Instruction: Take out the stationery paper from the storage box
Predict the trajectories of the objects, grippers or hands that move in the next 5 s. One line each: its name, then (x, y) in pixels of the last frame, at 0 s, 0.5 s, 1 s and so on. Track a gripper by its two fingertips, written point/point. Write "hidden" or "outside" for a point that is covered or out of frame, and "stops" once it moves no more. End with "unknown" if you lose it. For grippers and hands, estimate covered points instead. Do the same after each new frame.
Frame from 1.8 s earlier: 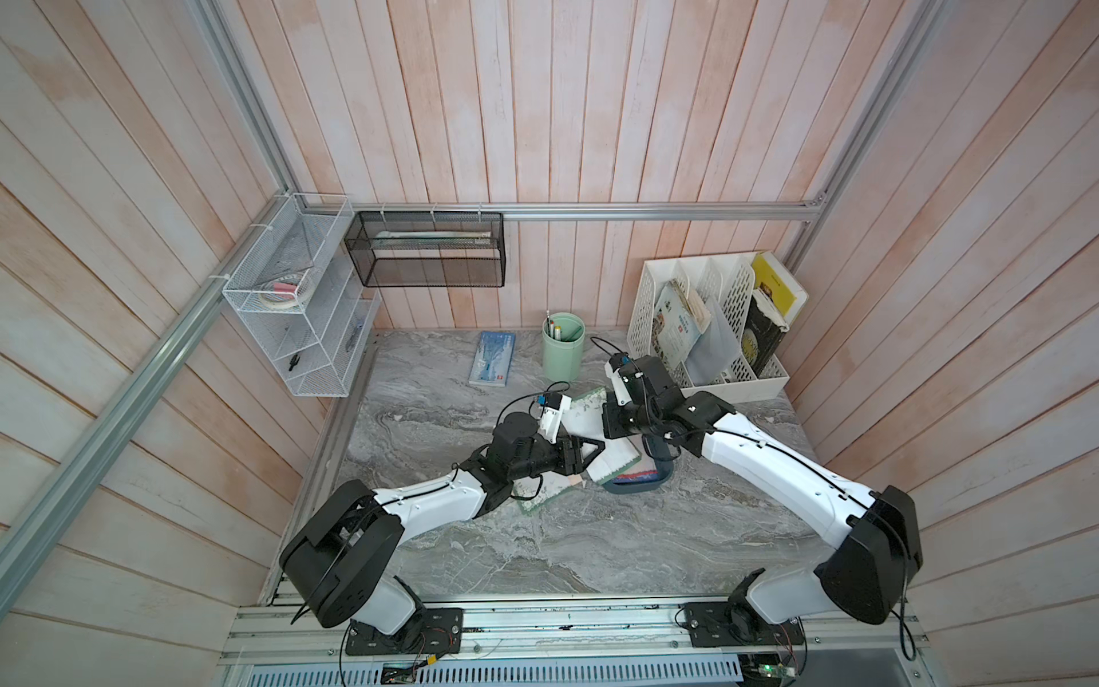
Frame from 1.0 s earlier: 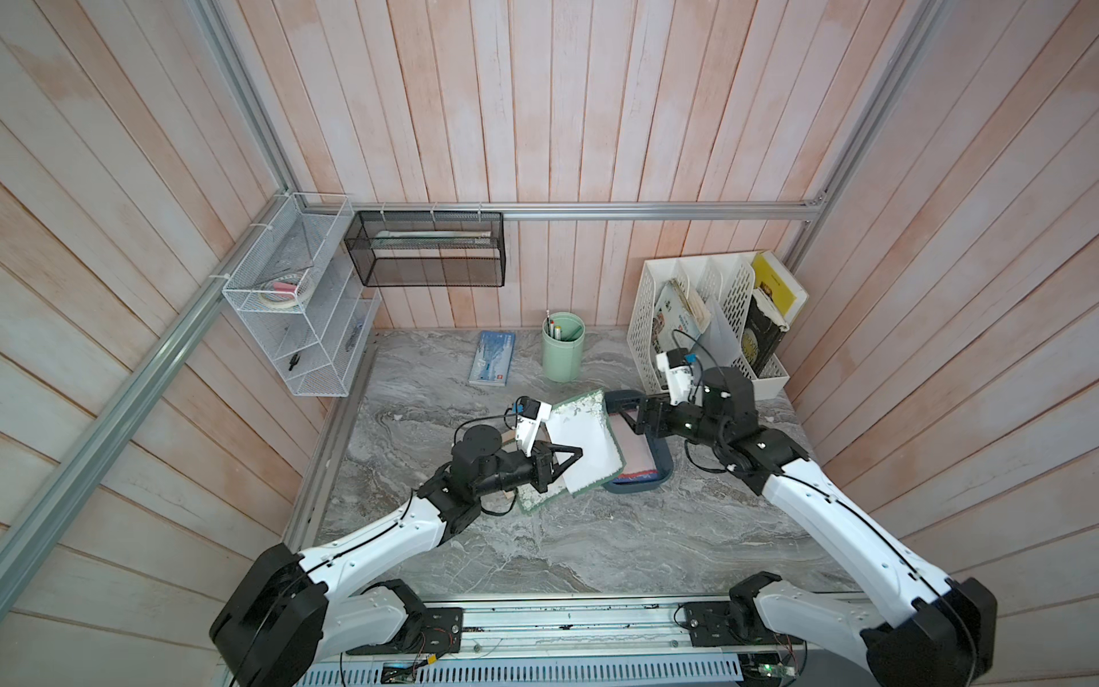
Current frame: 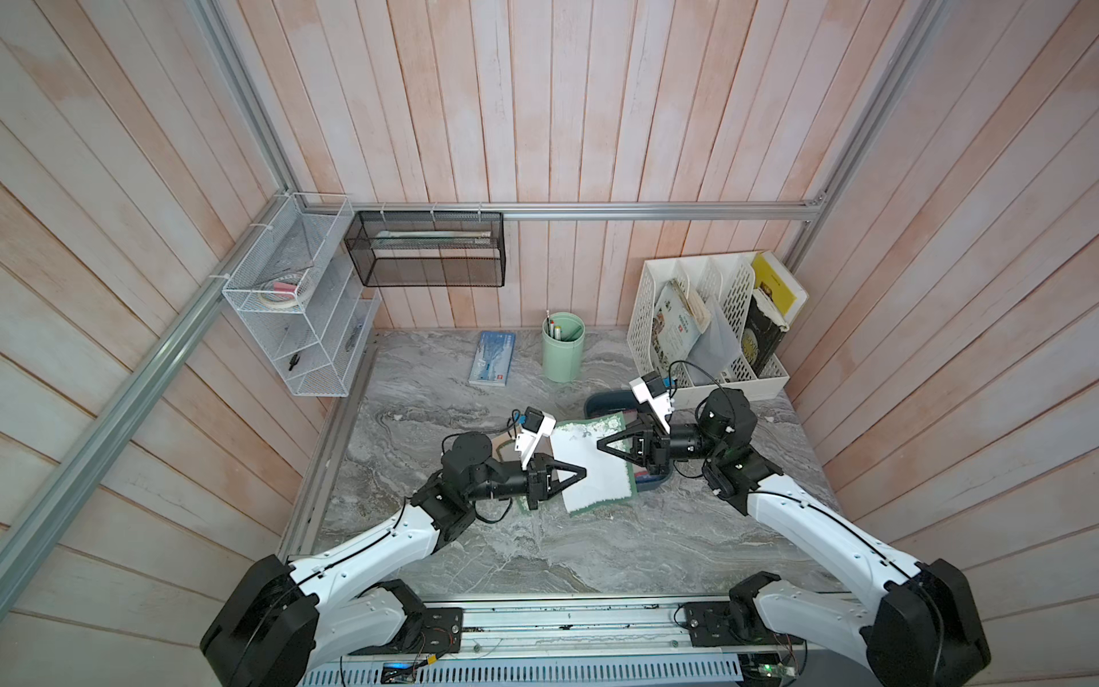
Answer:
green-bordered stationery paper: (592, 464) (589, 461) (581, 458) (565, 453) (523, 452) (518, 470) stops
robot's left gripper: (585, 473)/(585, 473) (582, 472)/(582, 472) (577, 468)/(577, 469) (568, 464)/(568, 464) (520, 454)/(520, 454) (495, 478)/(517, 470) (458, 480)/(489, 468) stops
robot's right gripper: (598, 444)/(598, 444) (597, 444)/(597, 443) (597, 446)/(596, 442) (596, 447)/(596, 445) (601, 428)/(616, 423) (623, 429)/(648, 428) (623, 425)/(645, 424) (623, 424)/(630, 424) (619, 425)/(643, 422) (619, 421)/(642, 419) (627, 417)/(640, 417)

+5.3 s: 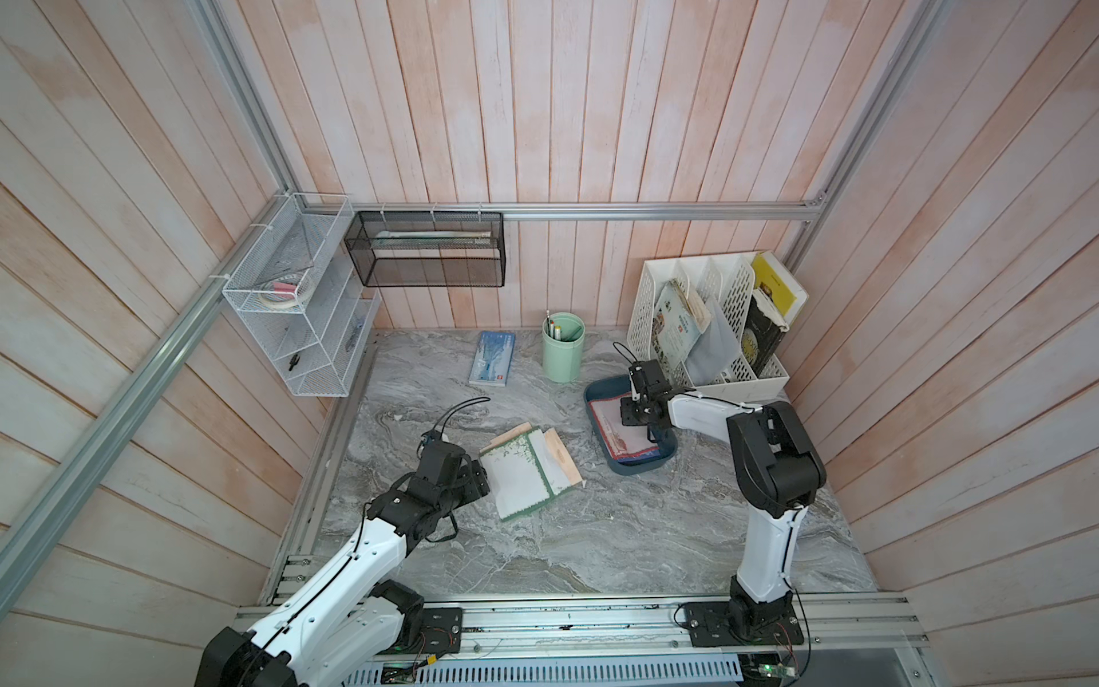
red-bordered stationery paper: (623, 429) (619, 426) (619, 437) (620, 452) (620, 448) (615, 445) (633, 443) (631, 446) (623, 449) stops
robot's right gripper: (625, 416)/(637, 415) (621, 415)/(627, 414) (616, 425)/(616, 425) (618, 427)/(642, 423) (611, 434)/(639, 430) (613, 431)/(623, 430) (629, 426)/(632, 426) (633, 421)/(645, 420) (630, 424)/(641, 424) (630, 417)/(645, 416) (626, 441)/(643, 440)

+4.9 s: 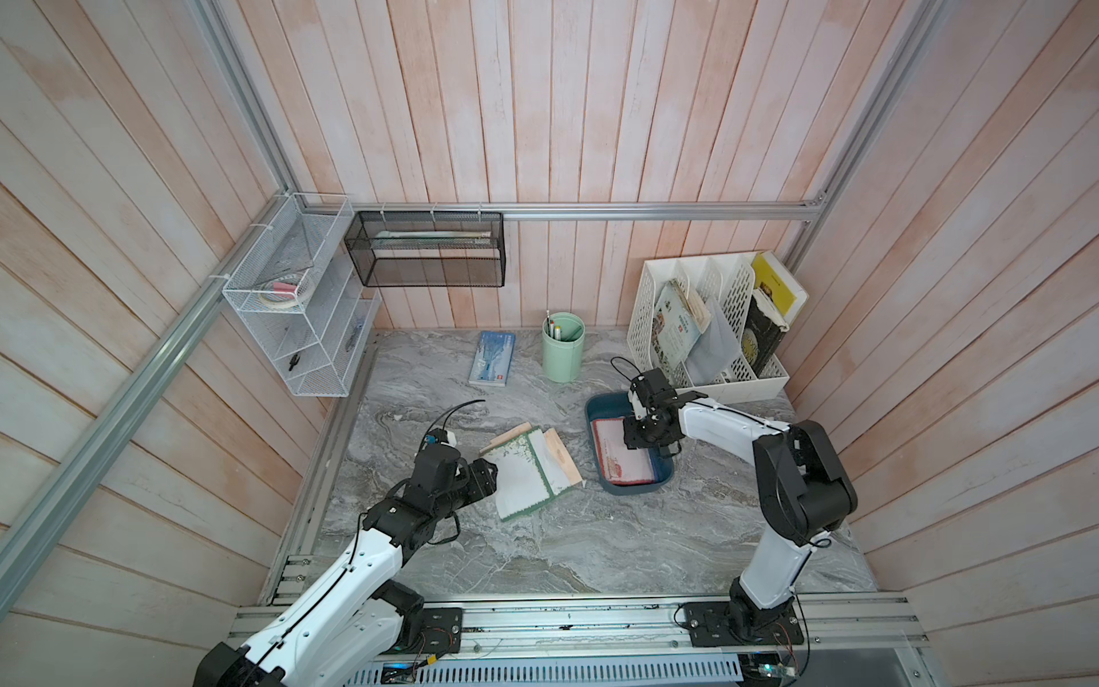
robot's right gripper: (626, 440)/(644, 438) (633, 442)/(637, 442) (634, 438)/(637, 438) (627, 423)/(646, 421) (624, 428)/(644, 426) (626, 426)/(639, 425) (632, 424)/(633, 424) (633, 427)/(634, 427) (642, 398)/(643, 398) (631, 430)/(651, 427) (631, 418)/(651, 416)

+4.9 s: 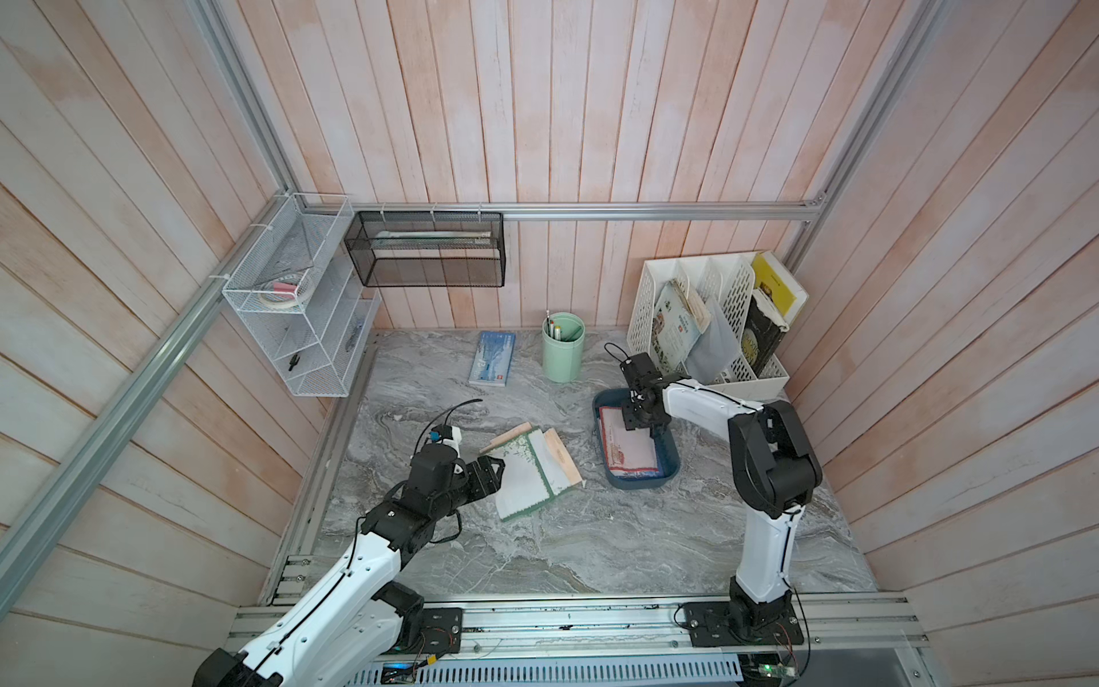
robot's right gripper: (630, 420)/(650, 417) (629, 417)/(648, 415) (631, 416)/(638, 416) (634, 416)/(634, 416) (642, 412)/(642, 412) (631, 408)/(651, 405) (627, 415)/(648, 412) (630, 415)/(642, 414) (635, 414)/(638, 414) (643, 420)/(643, 420) (649, 397)/(650, 397)

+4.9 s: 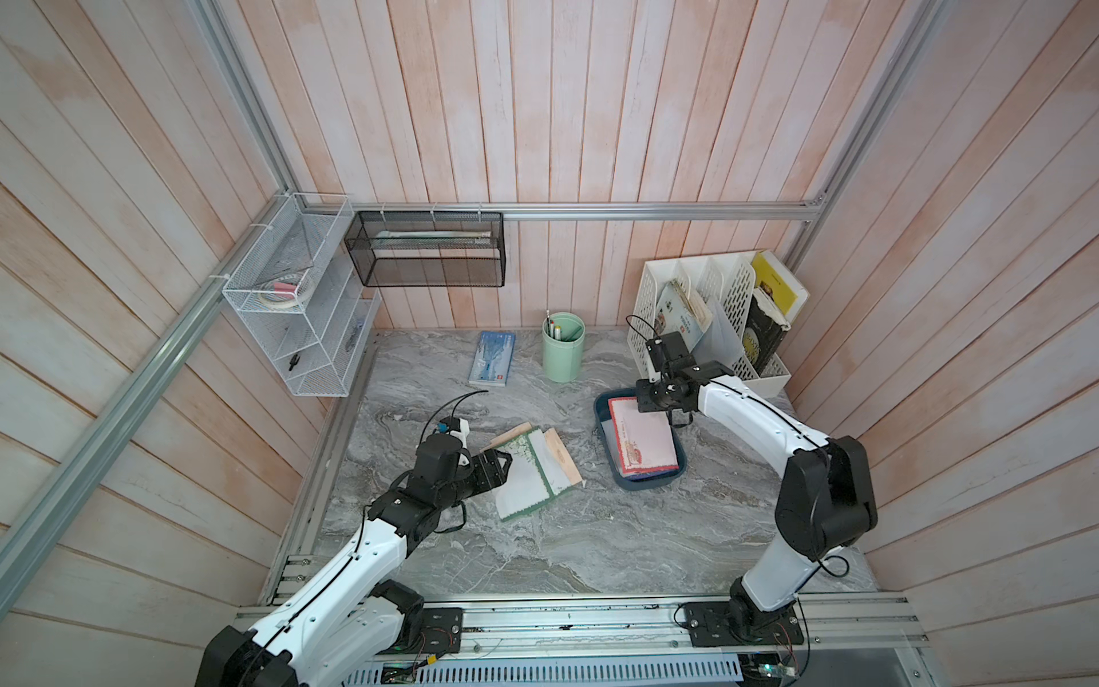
red-bordered stationery paper: (642, 436) (623, 435) (604, 436) (592, 442) (567, 454) (567, 457) (568, 459) (564, 459) (530, 464) (504, 480) (500, 486)
robot's left gripper: (483, 469)/(511, 459) (544, 447)/(566, 446) (576, 437)/(598, 440) (588, 437)/(588, 437) (561, 458)/(561, 458) (562, 459)/(562, 459) (562, 458)/(562, 458) (560, 459)/(560, 459) (519, 461)/(519, 461) (473, 477)/(502, 471) (450, 474)/(483, 464)
robot's right gripper: (649, 398)/(650, 398) (635, 389)/(635, 389) (608, 390)/(608, 390) (598, 398)/(604, 397) (616, 386)/(633, 384) (588, 418)/(590, 409) (576, 424)/(576, 423) (578, 421)/(578, 421) (599, 399)/(611, 394) (629, 428)/(652, 426) (632, 429)/(659, 424)

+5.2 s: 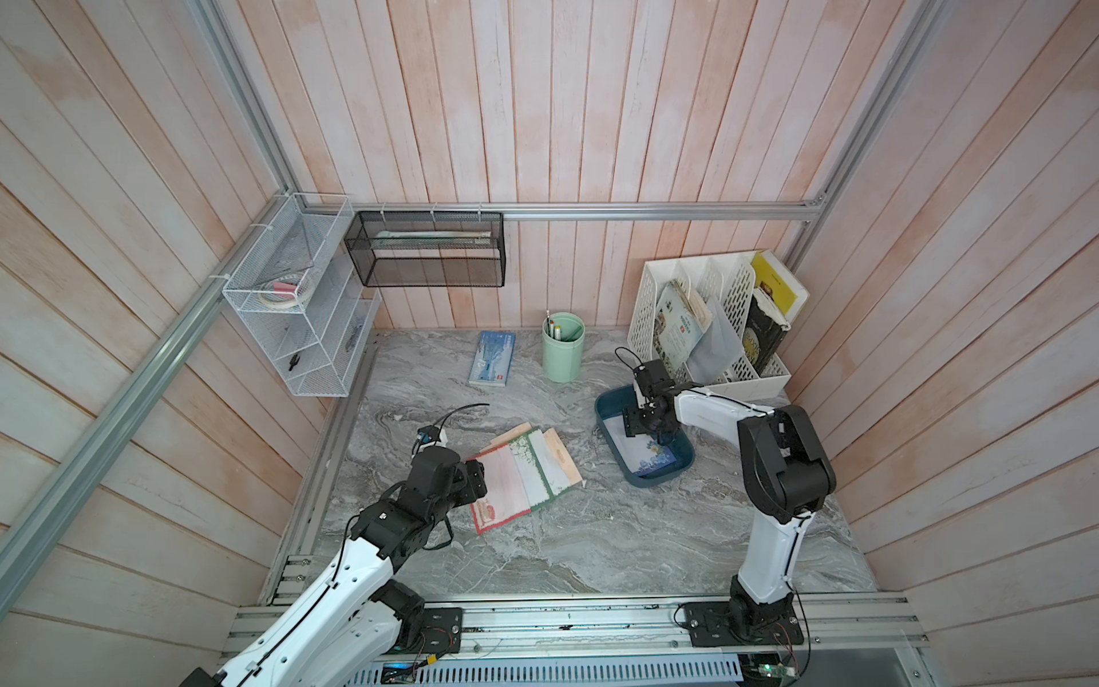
blue-bordered stationery paper: (639, 443) (639, 440) (639, 441) (638, 441) (637, 444) (640, 447) (648, 438) (647, 414) (619, 412) (591, 428) (591, 428)
robot's left gripper: (448, 477)/(482, 467) (447, 477)/(481, 468) (448, 477)/(482, 467) (448, 477)/(482, 467) (449, 476)/(483, 466) (453, 476)/(486, 466) (457, 474)/(490, 464) (488, 465)/(516, 459) (537, 453)/(559, 453) (565, 440)/(586, 441) (585, 434)/(585, 434)
robot's right gripper: (628, 428)/(655, 425) (635, 423)/(645, 423) (623, 425)/(651, 423) (621, 428)/(644, 424) (626, 428)/(627, 428) (642, 430)/(645, 430) (649, 423)/(650, 422) (654, 394)/(655, 394) (619, 389)/(620, 389) (596, 401)/(596, 401) (590, 405)/(593, 404)

